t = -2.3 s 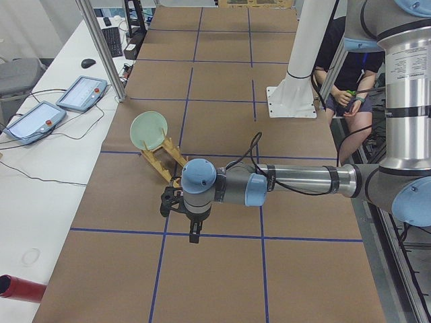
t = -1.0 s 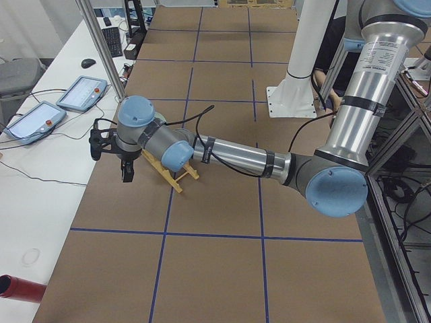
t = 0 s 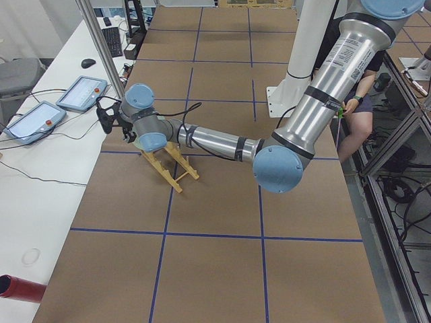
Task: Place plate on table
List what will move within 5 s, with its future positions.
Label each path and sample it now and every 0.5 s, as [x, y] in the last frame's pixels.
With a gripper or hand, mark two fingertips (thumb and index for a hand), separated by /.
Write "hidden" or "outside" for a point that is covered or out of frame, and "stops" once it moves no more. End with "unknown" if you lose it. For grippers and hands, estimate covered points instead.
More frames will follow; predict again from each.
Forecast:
pale green plate: [149, 131] [149, 131] [148, 131] [148, 132] [148, 131] [147, 130] [148, 117] [153, 99] [165, 91] [181, 88] [192, 90]
black robot gripper: [128, 143]/[130, 138] [133, 137]/[134, 132] [137, 131]/[139, 127] [142, 125]/[143, 121] [145, 122]/[146, 119] [147, 119]/[148, 117] [149, 105]/[149, 103] [152, 85]/[153, 83] [165, 76]/[166, 74] [183, 73]/[184, 72] [196, 76]/[197, 75]

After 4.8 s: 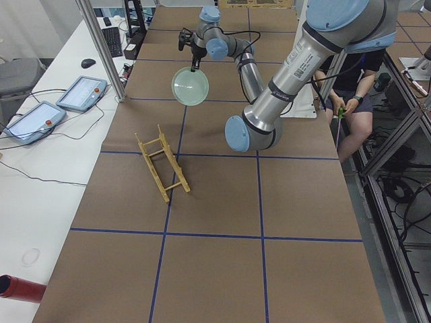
pale green plate: [190, 86] [195, 95] [200, 103] [203, 111] [200, 117] [200, 118] stops
black robot gripper: [193, 71]/[194, 70] [199, 82]/[201, 81] [206, 93]/[208, 92] [210, 101]/[212, 100] [208, 101]/[210, 101] [201, 95]/[204, 96] [194, 89]/[197, 90] [187, 109]/[191, 110] [178, 159]/[183, 161] [169, 210]/[176, 211] [182, 235]/[186, 233]
human hand on the left: [344, 106]/[340, 112] [344, 106]/[340, 112] [344, 106]/[340, 112] [344, 106]/[340, 112] [344, 106]/[340, 112] [344, 106]/[340, 112] [344, 106]/[340, 112] [344, 105]/[340, 112] [344, 103]/[340, 110] [344, 101]/[339, 108] [344, 93]/[341, 100]

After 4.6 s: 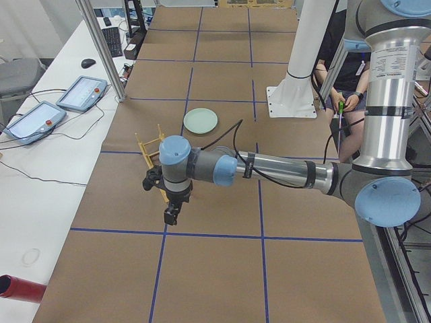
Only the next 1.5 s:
black robot gripper: [167, 223]/[174, 225] [188, 239]/[191, 236] [195, 244]/[196, 239] [194, 243]/[194, 237]
human hand on the left: [344, 100]/[339, 108] [344, 90]/[341, 97] [342, 83]/[341, 89] [339, 78]/[339, 82]

